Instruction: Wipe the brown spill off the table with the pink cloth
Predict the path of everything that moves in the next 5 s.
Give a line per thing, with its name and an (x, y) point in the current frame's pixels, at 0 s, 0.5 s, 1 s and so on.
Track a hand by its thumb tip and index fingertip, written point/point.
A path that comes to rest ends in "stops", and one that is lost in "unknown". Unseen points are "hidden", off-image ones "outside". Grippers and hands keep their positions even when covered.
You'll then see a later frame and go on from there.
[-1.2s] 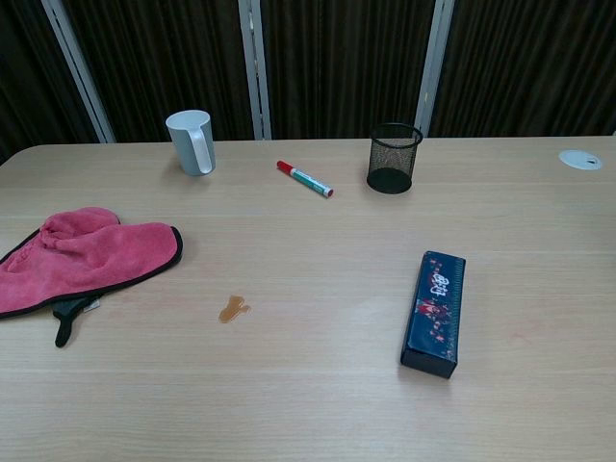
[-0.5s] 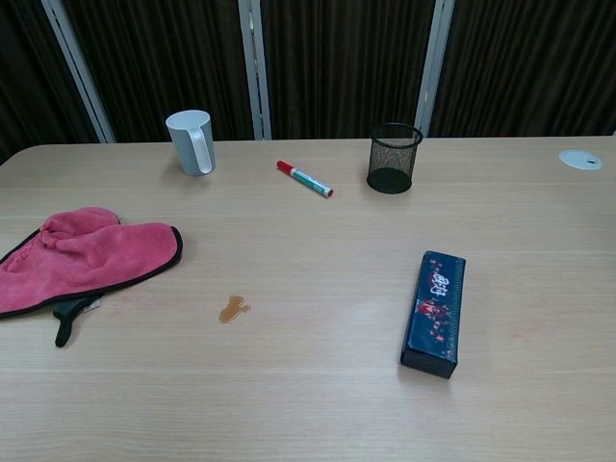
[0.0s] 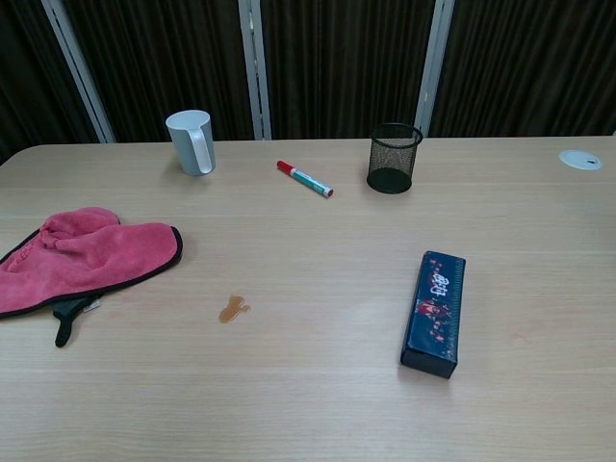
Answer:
pink cloth with black trim: (83, 262) (83, 262) (83, 262) (93, 261) (151, 241) (241, 264) (289, 302) (230, 283) (224, 283) (290, 330) (269, 288)
left robot hand: outside (3, 247)/(46, 175) (22, 271)/(74, 209) (58, 271)/(72, 241) (123, 250)/(106, 232) (214, 276)/(190, 258) (257, 316)/(234, 298) (205, 300)/(182, 284) (200, 301)/(176, 285) (260, 346)/(235, 327) (246, 302)/(223, 285)

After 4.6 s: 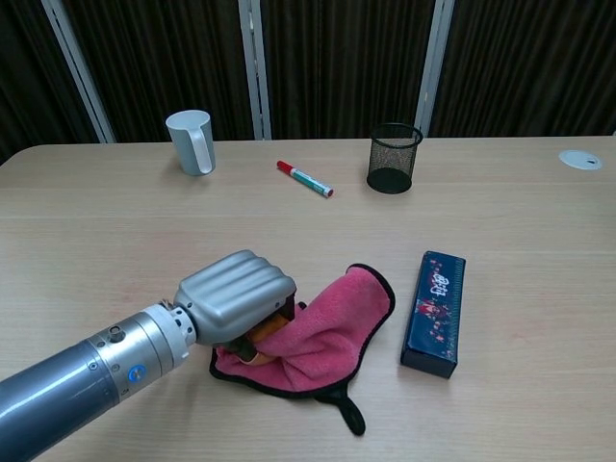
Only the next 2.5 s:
pink cloth with black trim: (307, 342) (259, 274) (175, 218) (122, 211) (117, 251) (117, 251)
left robot hand: (275, 357)/(250, 338) (239, 289)/(216, 272) (159, 230)/(133, 213) (100, 208)/(96, 165) (82, 227)/(115, 146) outside

